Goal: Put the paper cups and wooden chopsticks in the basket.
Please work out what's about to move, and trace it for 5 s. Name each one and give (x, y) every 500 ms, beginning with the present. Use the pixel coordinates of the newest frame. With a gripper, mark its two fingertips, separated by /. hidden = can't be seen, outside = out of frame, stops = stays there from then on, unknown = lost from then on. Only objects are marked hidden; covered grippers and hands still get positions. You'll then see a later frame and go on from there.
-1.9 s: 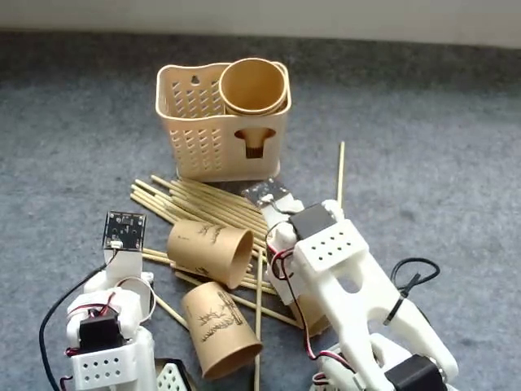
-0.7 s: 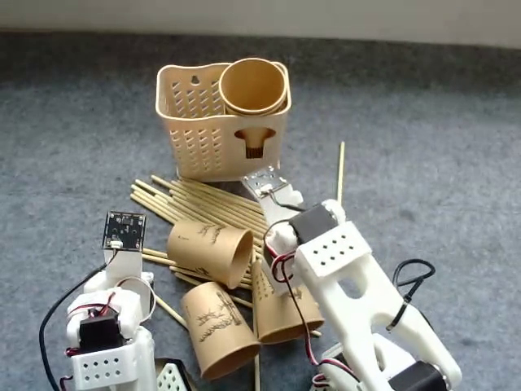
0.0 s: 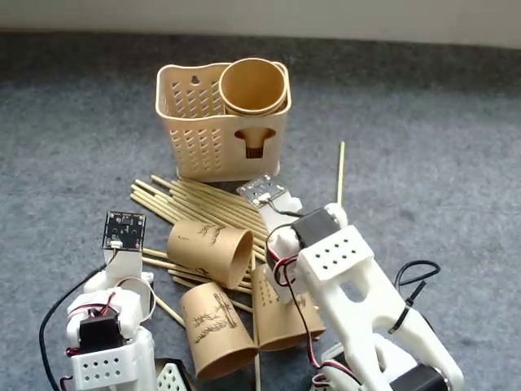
right gripper: (291, 294)/(310, 284) (312, 276)/(328, 268) (334, 257)/(347, 253) (334, 243)/(348, 240) (308, 255)/(324, 250) (294, 286)/(312, 278) (290, 293)/(307, 284) (286, 294)/(304, 284) (288, 289)/(306, 280) (285, 296)/(310, 283) (278, 310)/(317, 289)

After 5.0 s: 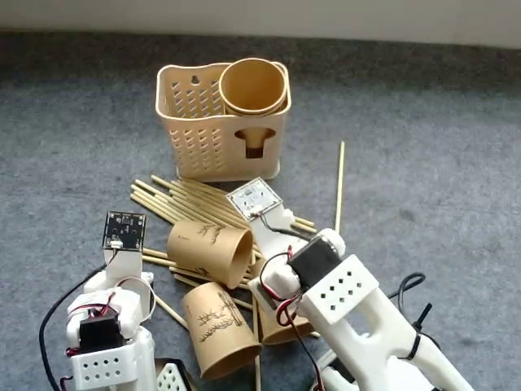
brown paper cup: (286, 301) (288, 301) (297, 303) (299, 304) (300, 304) (311, 299) (336, 269) (352, 242) (354, 237) stops
right gripper: (278, 310)/(317, 289) (274, 314)/(320, 291) (277, 320)/(324, 296) (279, 321)/(323, 299) (282, 322)/(323, 296) (293, 316)/(332, 289) (315, 283)/(358, 264) (330, 253)/(375, 242) (332, 244)/(377, 236) (331, 242)/(377, 235) (332, 242)/(382, 234)

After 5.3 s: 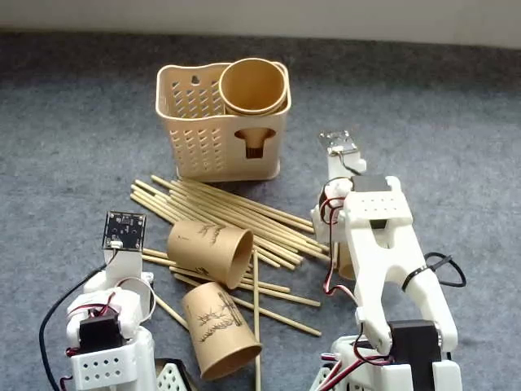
brown paper cup: (363, 238) (365, 238) (365, 238) (365, 238) (365, 238) (365, 238) (366, 238) (349, 241) (335, 243) (333, 239) (338, 228)
wooden chopstick: (339, 205) (339, 205) (338, 204) (338, 204) (338, 204) (338, 204) (338, 204) (335, 204) (330, 204) (326, 204) (326, 204)
right gripper: (332, 242)/(390, 233) (334, 230)/(390, 222) (339, 250)/(389, 239) (345, 271)/(388, 257) (352, 278)/(389, 256) (360, 279)/(394, 251) (362, 266)/(396, 231) (352, 257)/(377, 230) (347, 253)/(361, 240) (351, 246)/(358, 242) (359, 235)/(366, 231)

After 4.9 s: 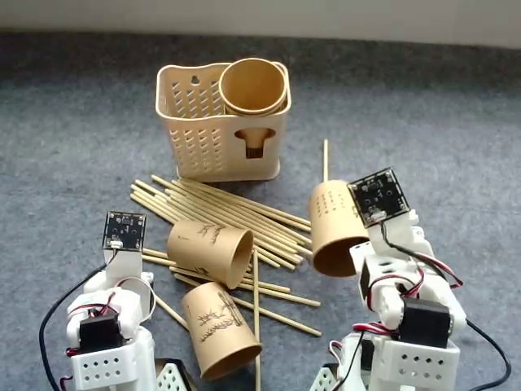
brown paper cup: (339, 228) (337, 226) (340, 203) (325, 177) (294, 147) (267, 115) (249, 95) (256, 103) (257, 101) (259, 94) (254, 83)
right gripper: (359, 235)/(366, 231) (359, 234)/(366, 230) (364, 212)/(371, 208) (351, 192)/(359, 188) (324, 164)/(333, 160) (297, 129)/(305, 124) (276, 110)/(284, 106) (280, 114)/(288, 110) (279, 102)/(287, 98) (275, 84)/(283, 80) (270, 74)/(282, 71)

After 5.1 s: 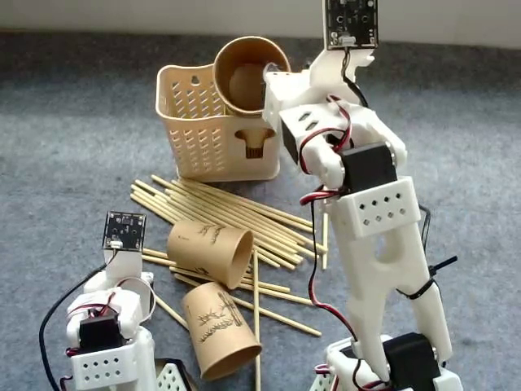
right gripper: (269, 72)/(282, 69) (275, 113)/(287, 109) (280, 153)/(292, 149) (285, 194)/(297, 188) (286, 211)/(298, 206) (288, 229)/(299, 223) (286, 234)/(297, 228) (282, 236)/(294, 231) (270, 232)/(278, 227) (271, 227)/(279, 223) (267, 227)/(276, 222)

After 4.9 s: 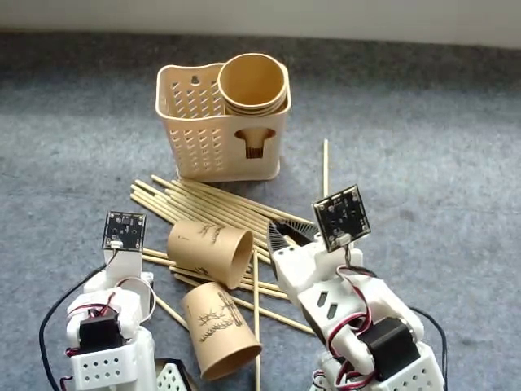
brown paper cup: (210, 252) (210, 252) (210, 252) (210, 252) (210, 252) (210, 251) (208, 249) (205, 250) (206, 252) (213, 252) (232, 218)
right gripper: (271, 223)/(279, 220) (251, 243)/(263, 231) (240, 257)/(257, 230) (237, 258)/(255, 219) (233, 262)/(246, 223) (229, 263)/(242, 226) (228, 252)/(245, 213) (223, 249)/(236, 217) (223, 245)/(229, 231) (231, 241)/(237, 234) (252, 211)/(258, 204)

